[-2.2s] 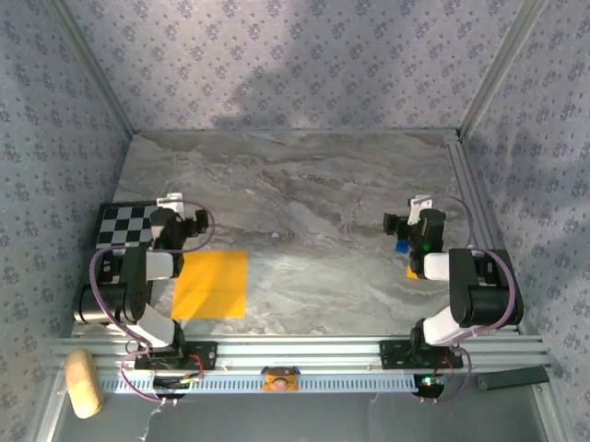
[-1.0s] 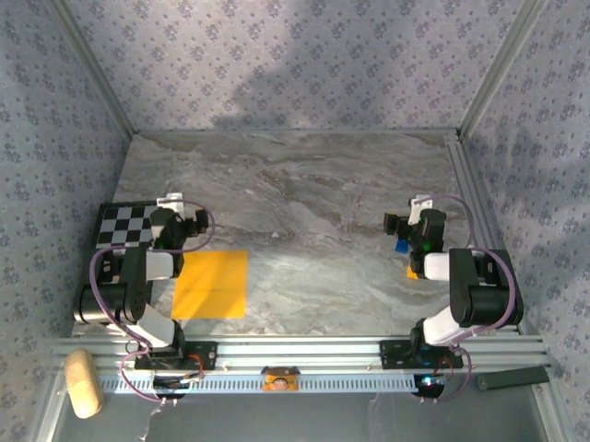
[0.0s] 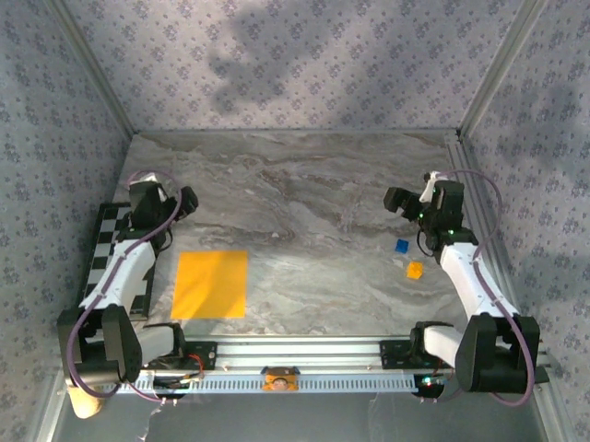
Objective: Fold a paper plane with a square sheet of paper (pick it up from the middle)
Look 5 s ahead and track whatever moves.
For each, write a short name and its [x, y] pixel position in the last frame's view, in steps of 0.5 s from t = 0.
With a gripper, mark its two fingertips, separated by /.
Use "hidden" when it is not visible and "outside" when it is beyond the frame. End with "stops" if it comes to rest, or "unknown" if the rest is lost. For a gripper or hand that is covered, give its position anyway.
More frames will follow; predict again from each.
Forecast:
orange square sheet of paper: [210, 284] [212, 282] [213, 281] [231, 271] [260, 253] [277, 243] stops
robot's left gripper: [159, 210]/[188, 195] [203, 264]/[230, 249] [209, 278]/[236, 263] [230, 262]/[256, 246] [276, 236]/[302, 223] [258, 225]/[288, 219] [259, 228]/[288, 227] [260, 237]/[289, 238] [263, 234]/[292, 236] [263, 238]/[292, 241] [264, 239]/[292, 242]
robot's right gripper: [390, 193]/[419, 203] [334, 221]/[360, 230] [325, 213]/[350, 224] [322, 220]/[347, 231] [342, 230]/[366, 245] [337, 227]/[362, 237] [323, 236]/[349, 244] stops

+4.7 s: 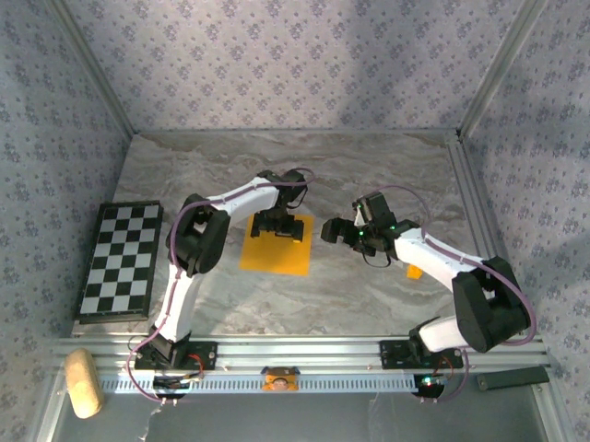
orange square sheet of paper: [277, 243] [278, 243] [278, 241] [281, 239] [315, 222] [323, 230] [319, 236] [315, 240] [311, 241] stops
robot's left gripper: [263, 239]/[293, 242] [265, 240]/[293, 242] [268, 239]/[290, 241] [277, 233]/[288, 234] [308, 221]/[316, 218] [316, 229]/[323, 224] [308, 239]/[319, 234] [298, 238]/[314, 233] [292, 237]/[307, 234] stops
robot's right gripper: [325, 235]/[351, 244] [325, 234]/[352, 244] [326, 234]/[352, 243] [337, 227]/[364, 239] [356, 223]/[383, 239] [353, 222]/[377, 240] [342, 221]/[366, 237] [337, 221]/[358, 234] [334, 223]/[352, 235] [331, 234]/[341, 240] [318, 238]/[323, 240]

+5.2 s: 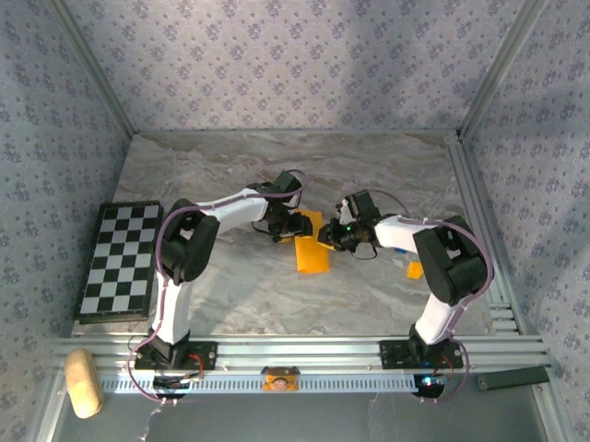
robot's right gripper: [317, 241]/[321, 243] [317, 247]/[318, 248] [316, 247]/[317, 248] [315, 243]/[319, 245] [339, 232]/[345, 236] [340, 234]/[345, 238] stops

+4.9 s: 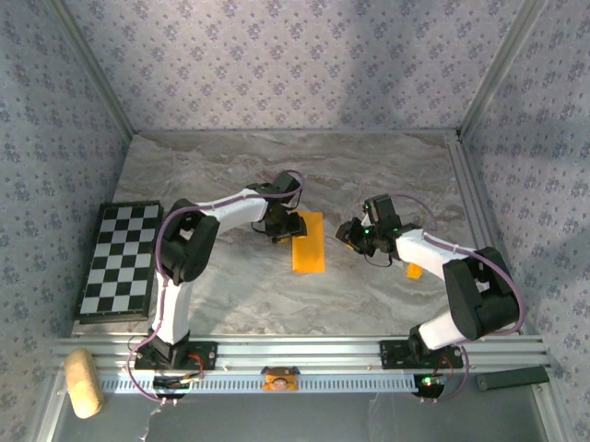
robot's left gripper: [287, 240]/[301, 236] [287, 240]/[301, 237] [287, 240]/[301, 237] [287, 240]/[301, 237] [287, 240]/[301, 237] [288, 240]/[302, 236] [297, 224]/[303, 221] [307, 228]/[307, 228] [307, 232]/[307, 232] [299, 244]/[299, 244] [303, 242]/[303, 242]
robot's right gripper: [337, 236]/[344, 241] [336, 238]/[343, 242] [327, 241]/[329, 242] [321, 236]/[321, 236] [314, 238]/[315, 238] [315, 242]/[316, 242] stops

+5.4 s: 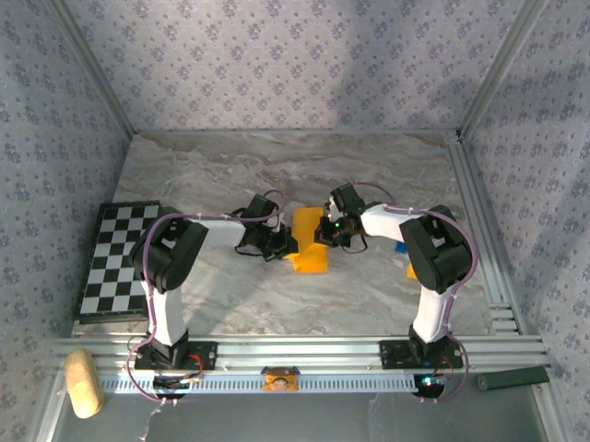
robot's left gripper: [299, 254]/[299, 254] [303, 249]/[303, 249] [298, 262]/[298, 262] [302, 259]/[302, 259] [298, 271]/[298, 271] [296, 261]/[296, 261] [300, 232]/[300, 232] [298, 236]/[298, 236] [301, 226]/[302, 225] [297, 227]/[297, 226] [295, 220]/[296, 220]

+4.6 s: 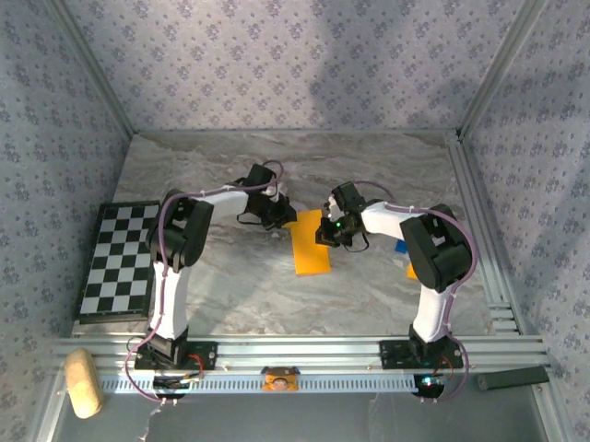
robot's left gripper: [296, 223]/[297, 223] [295, 220]/[295, 220] [288, 213]/[289, 213] [281, 205]/[283, 204] [299, 240]/[301, 239] [306, 256]/[307, 255] [299, 272]/[301, 271] [295, 271]/[298, 271] [298, 216]/[300, 215] [299, 225]/[301, 224] [297, 227]/[300, 225]
robot's right gripper: [318, 244]/[318, 244] [318, 244]/[318, 244] [318, 244]/[318, 244] [318, 243]/[318, 243] [318, 243]/[318, 243] [318, 244]/[318, 244] [318, 244]/[319, 244] [318, 243]/[318, 243] [316, 239]/[321, 240] [323, 254]/[330, 257] [325, 261]/[334, 265]

